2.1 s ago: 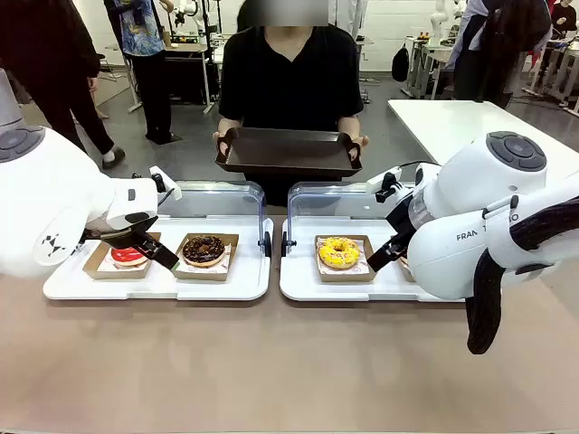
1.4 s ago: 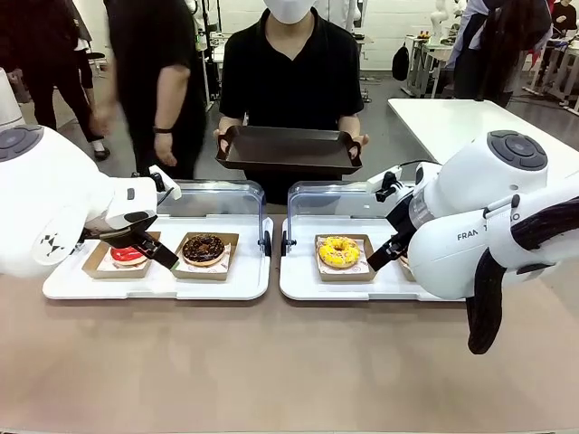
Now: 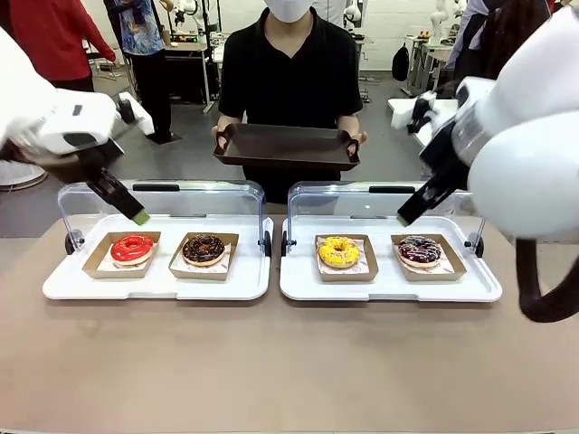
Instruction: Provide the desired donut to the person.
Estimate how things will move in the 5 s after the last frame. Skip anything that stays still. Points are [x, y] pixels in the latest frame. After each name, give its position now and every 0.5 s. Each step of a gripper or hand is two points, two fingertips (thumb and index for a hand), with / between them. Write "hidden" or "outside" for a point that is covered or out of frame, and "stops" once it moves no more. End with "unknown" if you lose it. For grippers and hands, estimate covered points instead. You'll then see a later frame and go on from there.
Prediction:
dark serving tray with handles: [287, 147] [286, 147] [286, 146] [287, 146] [288, 146] [287, 146] [283, 144] [280, 142] [277, 140] [277, 136] [270, 137]
hand on the left: [214, 131]/[223, 146] [214, 131]/[222, 146] [214, 130]/[222, 145] [216, 129]/[223, 145] [217, 128]/[223, 145] [217, 128]/[223, 145] [218, 128]/[221, 144] [219, 128]/[218, 143] [220, 127]/[216, 142] [219, 125]/[215, 141] [212, 126]/[209, 143]
hand on the right: [364, 136]/[351, 152] [364, 136]/[351, 152] [363, 135]/[351, 151] [362, 134]/[352, 151] [362, 134]/[352, 150] [362, 135]/[352, 150] [362, 126]/[362, 145] [362, 117]/[372, 139] [380, 122]/[394, 144] [424, 147]/[432, 166] [420, 146]/[431, 171]
robot's left gripper: [145, 221]/[119, 196] [128, 203]/[101, 176] [126, 195]/[109, 173] [68, 143]/[88, 130] [6, 141]/[40, 136] outside/[6, 127] outside stops
robot's right gripper: [436, 196]/[402, 222] [456, 169]/[419, 196] [442, 169]/[413, 189] [469, 118]/[476, 120] [507, 139]/[526, 144] [531, 133]/[545, 139] [542, 131]/[557, 137] stops

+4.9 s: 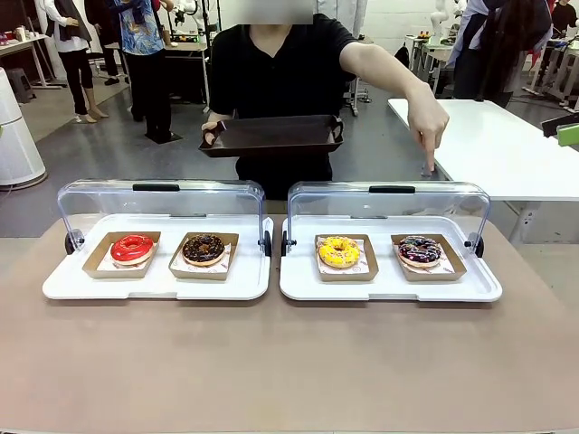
robot's right gripper: [543, 132]/[557, 138] [543, 132]/[557, 138] [542, 132]/[557, 139] [497, 178]/[520, 203] [489, 227]/[518, 258] [489, 238]/[516, 270] [488, 236]/[514, 269] [473, 256]/[493, 290] [469, 266]/[486, 300] [455, 263]/[469, 294] [456, 265]/[470, 296]

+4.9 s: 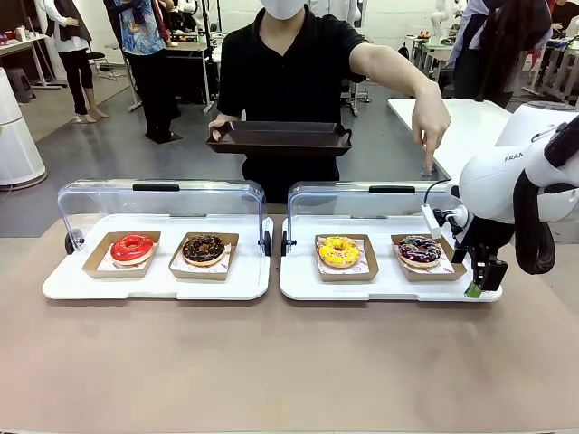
purple-glazed donut in cardboard box: [426, 257] [426, 257] [426, 257] [426, 257] [426, 257] [427, 257] [426, 256] [422, 254] [427, 220] [425, 176] [417, 167]
hand on the right: [419, 143]/[429, 172] [419, 143]/[429, 173] [419, 143]/[429, 173] [420, 143]/[430, 172] [421, 144]/[431, 172] [421, 144]/[431, 171] [423, 142]/[432, 167] [405, 118]/[421, 127] [371, 133]/[364, 157] [357, 130]/[353, 147] [357, 128]/[356, 145]
robot's right gripper: [456, 265]/[471, 296] [456, 266]/[469, 297] [451, 260]/[461, 288] [449, 264]/[459, 292] [445, 278]/[447, 284] [444, 280]/[446, 285] [443, 279]/[444, 280] [447, 274]/[447, 275] [462, 250]/[462, 251] [454, 186]/[454, 187] [436, 174]/[437, 175]

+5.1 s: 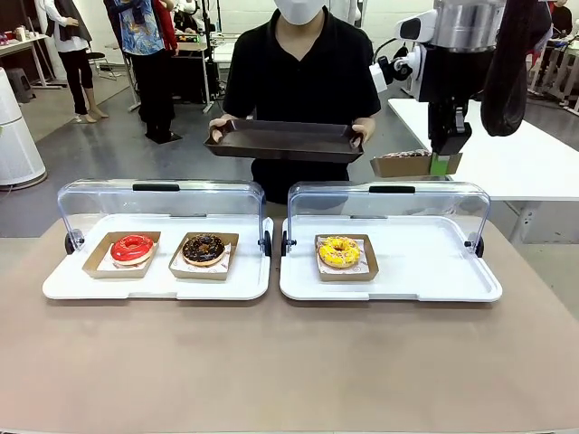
purple-glazed donut in cardboard box: [415, 165] [415, 164] [415, 164] [386, 143] [357, 123] [337, 121] [322, 131] [319, 140] [322, 149] [323, 153] [321, 154]
dark serving tray with handles: [285, 141] [276, 150] [273, 158] [274, 159] [274, 160] [273, 159] [272, 156] stops
hand on the left: [223, 122]/[216, 140] [206, 129]/[200, 149] [196, 137]/[192, 160] [197, 137]/[192, 161] [198, 137]/[193, 162] [198, 136]/[192, 160] stops
hand on the right: [356, 128]/[356, 145] [355, 133]/[355, 156] [357, 138]/[356, 163] [358, 139]/[357, 164] [359, 139]/[358, 164] [358, 138]/[357, 163] [357, 136]/[356, 162] stops
robot's right gripper: [437, 174]/[437, 174] [437, 173]/[437, 173] [437, 173]/[437, 173] [437, 173]/[437, 173] [396, 134]/[397, 135] [337, 139]/[337, 139] [329, 141]/[329, 141] [337, 155]/[337, 155] [342, 155]/[344, 170] [339, 148]/[341, 170] [338, 147]/[339, 170]

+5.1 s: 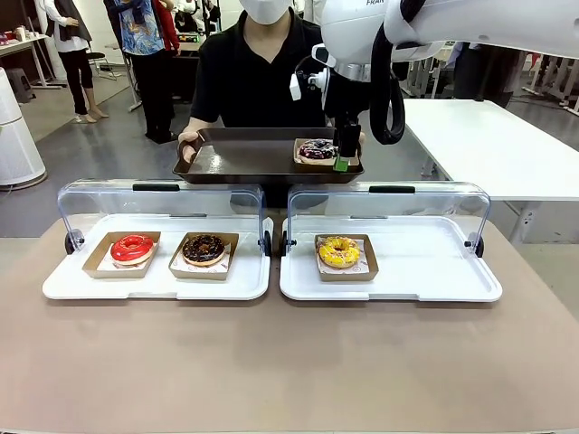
purple-glazed donut in cardboard box: [321, 155] [320, 156] [320, 153] [322, 148] [327, 148] [330, 152] [331, 150] [332, 149] stops
dark serving tray with handles: [269, 156] [265, 157] [265, 155] [269, 150] [280, 149] [286, 151] [287, 150] [288, 148] stops
hand on the left: [194, 136]/[188, 159] [191, 137]/[184, 161] [190, 135]/[183, 158] [198, 131]/[192, 153] [214, 132]/[210, 151] [224, 133]/[219, 152] [226, 132]/[220, 150] [226, 131]/[221, 149] [226, 130]/[221, 148] [227, 131]/[222, 149] [215, 125]/[214, 149]
hand on the right: [361, 137]/[355, 159] [354, 137]/[351, 159] [353, 135]/[350, 157] [353, 131]/[350, 150] [355, 131]/[352, 149] [358, 135]/[355, 152] [359, 134]/[357, 151] [359, 131]/[357, 149] [356, 130]/[358, 148] stops
robot's right gripper: [338, 148]/[339, 170] [355, 141]/[360, 162] [483, 121]/[501, 143] [504, 162]/[521, 190] [502, 163]/[517, 191] [503, 163]/[518, 191] [502, 162]/[517, 190] [541, 100]/[547, 112] outside outside [575, 165]/outside

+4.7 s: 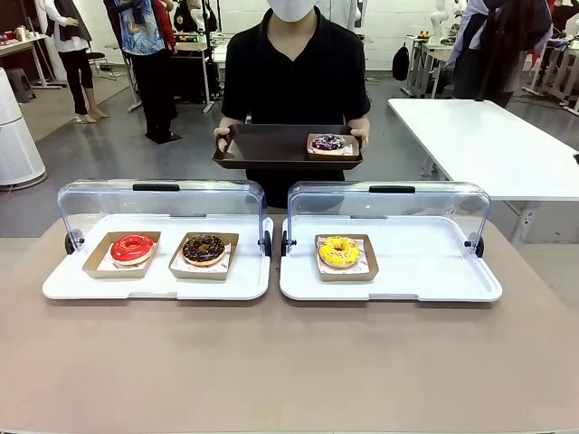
dark serving tray with handles: [288, 147] [289, 143] [289, 142] [287, 140] [284, 140] [280, 141] [276, 142] [280, 143] stops
hand on the left: [227, 131]/[223, 149] [207, 120]/[208, 149] [156, 129]/[146, 152] [124, 138]/[112, 162] [118, 140]/[111, 168] [112, 142]/[107, 170] [111, 142]/[106, 170] [115, 144]/[111, 172] [119, 142]/[114, 169] [121, 141]/[116, 168] [123, 142]/[118, 168]
hand on the right: [355, 132]/[360, 148] [355, 129]/[361, 144] [356, 128]/[361, 143] [354, 127]/[359, 142] [350, 127]/[356, 141] [346, 127]/[351, 142] [342, 127]/[348, 143] [347, 128]/[353, 144] [352, 128]/[358, 144] stops
robot's left gripper: outside outside outside outside outside outside outside outside/[28, 155] [27, 251]/[66, 218] [57, 278]/[86, 246] [57, 279]/[86, 247]
robot's right gripper: [577, 162]/outside [576, 165]/outside [573, 152]/outside [574, 142]/outside stops

